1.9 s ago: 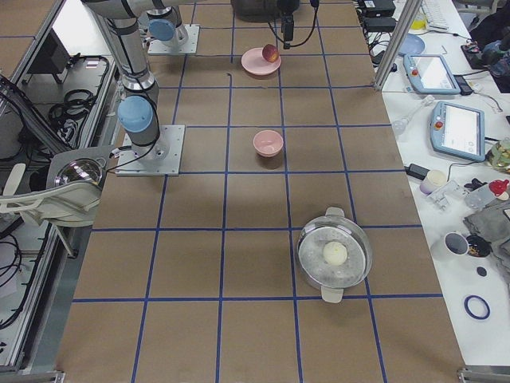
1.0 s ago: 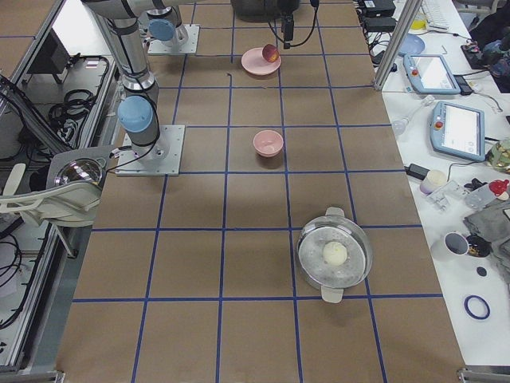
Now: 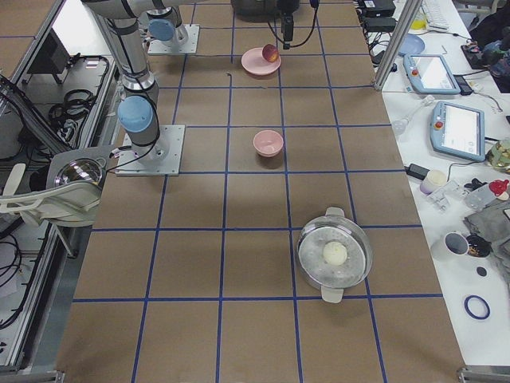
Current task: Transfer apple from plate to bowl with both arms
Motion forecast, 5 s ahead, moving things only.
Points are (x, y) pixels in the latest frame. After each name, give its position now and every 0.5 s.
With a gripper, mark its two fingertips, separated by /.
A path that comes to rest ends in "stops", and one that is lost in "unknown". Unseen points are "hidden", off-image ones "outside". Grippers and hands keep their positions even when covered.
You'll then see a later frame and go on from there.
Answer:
right gripper: (287, 49)/(286, 42) (287, 49)/(286, 42) (287, 49)/(286, 42) (287, 49)/(286, 42) (287, 49)/(286, 42) (287, 49)/(286, 42) (287, 49)/(286, 42) (289, 58)/(289, 51) (292, 68)/(291, 61) (291, 102)/(291, 93) (285, 131)/(285, 123)

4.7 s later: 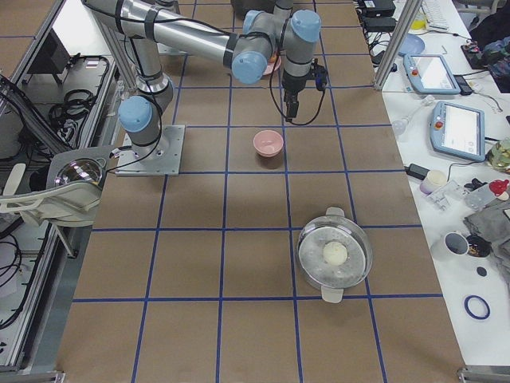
red apple: hidden hidden (277, 48) (278, 45) (279, 42) (280, 39) hidden hidden hidden (277, 66) (273, 79)
small pink bowl: (268, 143) (268, 143) (268, 143) (270, 131) (272, 116) (273, 104) (267, 101) stops
left gripper: (273, 57)/(273, 48) (275, 55)/(275, 46) (278, 53)/(278, 45) (279, 50)/(279, 42) (280, 46)/(280, 38) (281, 44)/(281, 36) (279, 44)/(279, 37) (279, 47)/(279, 39) (279, 57)/(279, 49) (278, 71)/(278, 63) (274, 84)/(274, 76)
right gripper: (289, 122)/(290, 113) (281, 138)/(282, 131) (273, 154)/(274, 148) (272, 145)/(272, 139) (273, 128)/(273, 124) (273, 115)/(273, 111) (268, 110)/(268, 106) (275, 105)/(275, 99) (286, 81)/(286, 75) (291, 55)/(291, 48) (292, 52)/(292, 46)

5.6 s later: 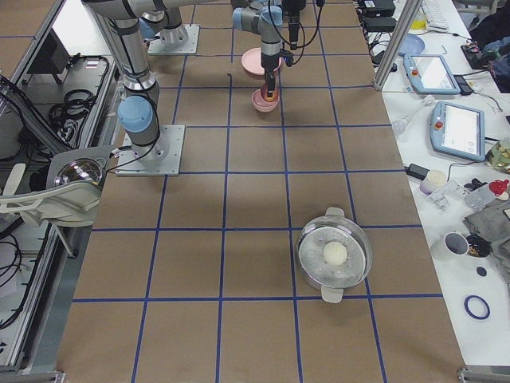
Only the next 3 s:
left gripper: (270, 97)/(270, 89) (272, 73)/(272, 66) (275, 49)/(275, 42) (277, 25)/(277, 18) outside outside outside

